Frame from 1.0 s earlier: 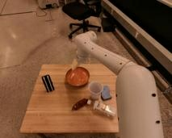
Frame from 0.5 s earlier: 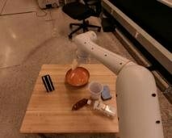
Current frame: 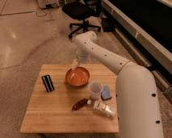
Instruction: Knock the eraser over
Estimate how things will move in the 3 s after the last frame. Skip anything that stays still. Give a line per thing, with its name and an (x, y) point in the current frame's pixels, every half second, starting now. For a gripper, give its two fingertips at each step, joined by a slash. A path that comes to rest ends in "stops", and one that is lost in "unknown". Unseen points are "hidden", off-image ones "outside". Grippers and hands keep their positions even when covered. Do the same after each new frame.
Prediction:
robot's right gripper: (86, 64)/(72, 70) (86, 64)/(72, 70) (86, 64)/(72, 70) (77, 63)/(64, 71) (66, 63)/(53, 71) (58, 64)/(46, 73) (58, 68)/(46, 78)

